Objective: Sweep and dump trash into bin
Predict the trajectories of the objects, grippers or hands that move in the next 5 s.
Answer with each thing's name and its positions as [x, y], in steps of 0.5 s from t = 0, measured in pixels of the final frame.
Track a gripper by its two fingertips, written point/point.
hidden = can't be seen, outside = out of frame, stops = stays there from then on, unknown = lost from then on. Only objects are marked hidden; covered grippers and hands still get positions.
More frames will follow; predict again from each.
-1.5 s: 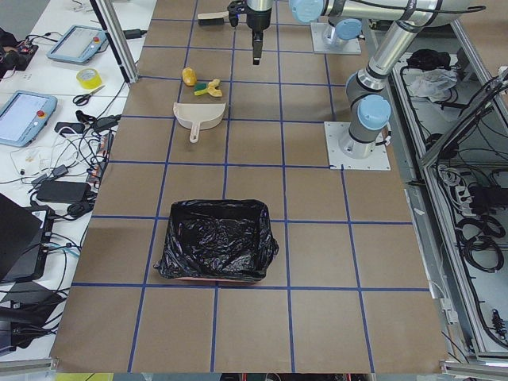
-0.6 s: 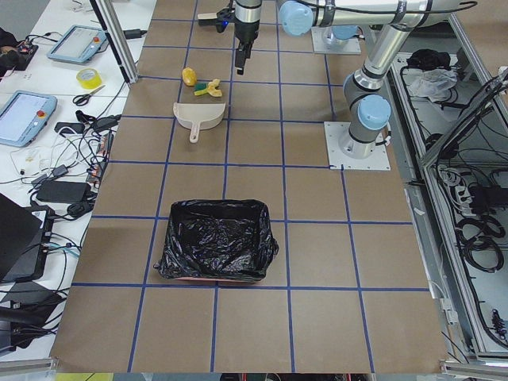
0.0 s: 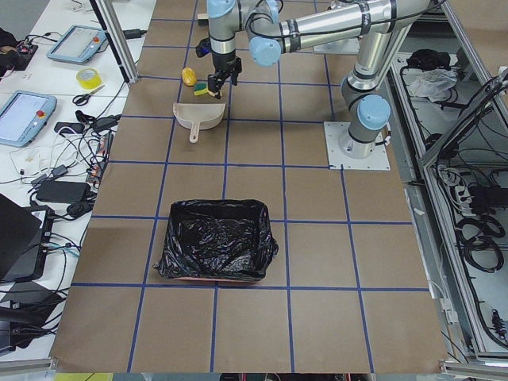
hand brush with black bristles: [217, 17] [217, 17] [217, 17] [217, 17] [217, 17] [217, 17] [217, 16] [216, 16] [215, 19] [211, 29] [208, 39]
robot's left gripper: [218, 99]/[233, 86] [195, 111]/[216, 105] [180, 119]/[201, 118] [179, 127]/[200, 126] [184, 135]/[204, 132] [186, 135]/[207, 132] [191, 135]/[204, 133] [194, 134]/[202, 133] stops
robot's right gripper: outside outside [238, 4]/outside [237, 13]/[232, 5] [237, 18]/[233, 10] [238, 19]/[235, 12] [238, 18]/[236, 13] [237, 17]/[236, 14] [234, 17]/[233, 14] [229, 27]/[229, 24] [229, 41]/[229, 38]

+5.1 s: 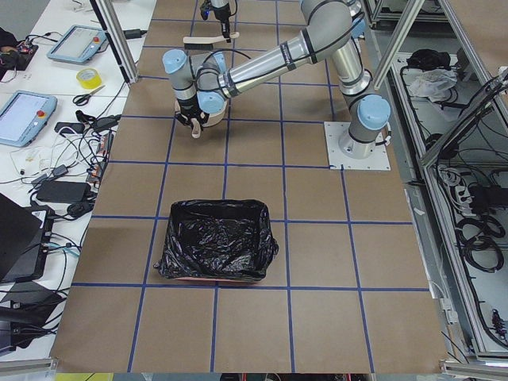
hand brush with black bristles: [207, 41] [207, 52] [206, 61] hidden hidden hidden hidden hidden hidden [233, 67] [234, 76]
robot's right gripper: [229, 44]/[229, 41] [226, 56]/[226, 52] [224, 66]/[225, 62] [226, 76]/[227, 73] [230, 90]/[231, 87] [234, 101]/[235, 97] [236, 103]/[237, 99] [239, 84]/[241, 81] [252, 74]/[254, 70] [263, 77]/[266, 73] [263, 87]/[266, 84]

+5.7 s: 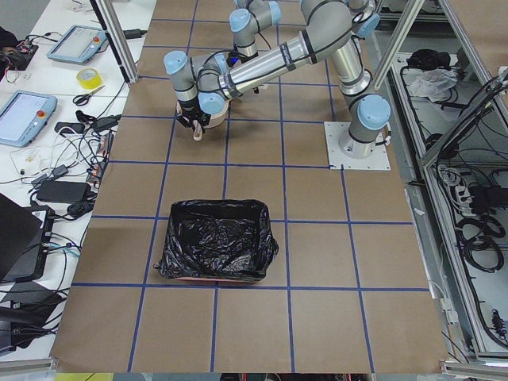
beige dustpan: [202, 115] [202, 115] [202, 115] [201, 115] [199, 116] [195, 124] [194, 135] [205, 161] [214, 187] [216, 217] [219, 247]
hand brush with black bristles: [237, 89] [231, 95] [228, 97] [229, 89] [229, 70] [224, 44] [220, 22] [218, 15] stops
orange-yellow oval bread roll: hidden hidden hidden hidden hidden hidden hidden hidden [204, 173] [206, 200] [208, 226]
curved yellow croissant: hidden hidden hidden hidden hidden hidden [202, 125] [214, 148] [224, 174] [228, 206] [232, 238]
green and yellow sponge: hidden hidden hidden hidden hidden hidden hidden hidden [214, 187] [214, 217] [213, 247]
robot's left gripper: [196, 133]/[203, 132] [196, 133]/[203, 132] [196, 133]/[203, 132] [196, 132]/[203, 132] [195, 133]/[202, 132] [191, 138]/[198, 137] [186, 155]/[194, 154] [190, 180]/[199, 179] [202, 222]/[213, 223] [198, 263]/[209, 267] [180, 273]/[190, 279]
robot's right gripper: [257, 94]/[259, 91] [249, 102]/[251, 98] [246, 104]/[248, 100] [250, 96]/[252, 93] [253, 75]/[255, 72] [244, 44]/[245, 40] [242, 24]/[243, 21] [238, 16]/[239, 13] stops

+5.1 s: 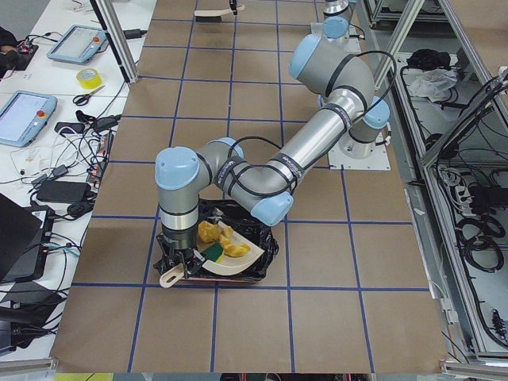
beige dustpan: [220, 253] [210, 254] [201, 255] [192, 256] [193, 254] [195, 252] [197, 250] [196, 243] [200, 239] [209, 229] [221, 209]
orange-yellow oval bread roll: [208, 232] [222, 235] [237, 239] [251, 243] stops
curved yellow croissant: [233, 245] [231, 244] [229, 244] [228, 243] [230, 238] [232, 232] [235, 227] stops
green and yellow sponge: [213, 253] [206, 252] [200, 251] [194, 250] [197, 247] [200, 243] [203, 239] [202, 236] [209, 228] [217, 213] [222, 192]
robot's left gripper: [178, 271]/[187, 277] [160, 259]/[168, 266] [156, 261]/[163, 269] [148, 258]/[156, 265] [155, 246]/[163, 253] [157, 240]/[165, 247] [163, 234]/[171, 240] [163, 224]/[172, 230] [165, 228]/[173, 234] [171, 231]/[179, 237] [191, 222]/[200, 228]
robot's right gripper: [235, 17]/[235, 14] [235, 17]/[235, 15] [235, 18]/[235, 15] [235, 18]/[235, 15] [235, 19]/[235, 16] [235, 19]/[235, 16] [233, 17]/[233, 7] outside outside outside outside

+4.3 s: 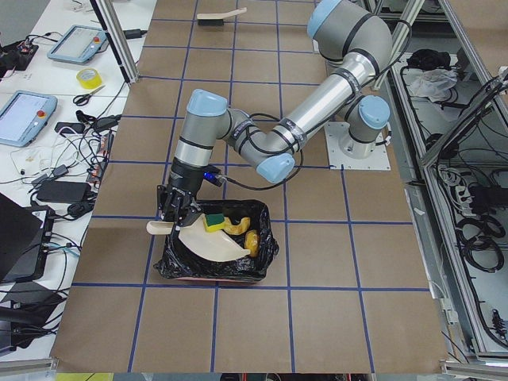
beige dustpan: [203, 237] [215, 218] [228, 199] [222, 184] [218, 197] [216, 222] [214, 246] [210, 254] [206, 252] [202, 250] [203, 245]
green and yellow sponge: [214, 222] [220, 201] [225, 180] [217, 170] [214, 183] [214, 206] [215, 229] [213, 239] [209, 242] [206, 245] [207, 250]
robot's left gripper: [165, 232]/[173, 238] [183, 224]/[191, 231] [200, 218]/[209, 222] [209, 209]/[218, 209] [210, 206]/[219, 205] [197, 213]/[207, 214] [181, 254]/[191, 259] [154, 276]/[164, 283] [160, 257]/[171, 262] [175, 234]/[187, 238] [186, 213]/[198, 216]

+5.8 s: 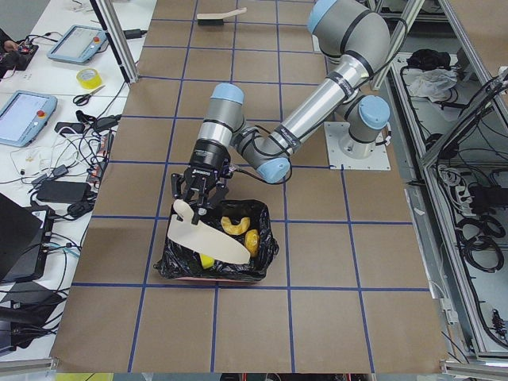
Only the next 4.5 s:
beige dustpan: [206, 237] [206, 227] [206, 216] [205, 184] [203, 148] [201, 121] [197, 117] stops
robot's left gripper: [180, 223]/[192, 226] [159, 242]/[170, 248] [169, 227]/[179, 233] [179, 192]/[189, 195] [189, 157]/[198, 157] [188, 137]/[196, 136] [184, 134]/[191, 134] [184, 133]/[192, 133] [185, 133]/[193, 132] [186, 124]/[200, 121]

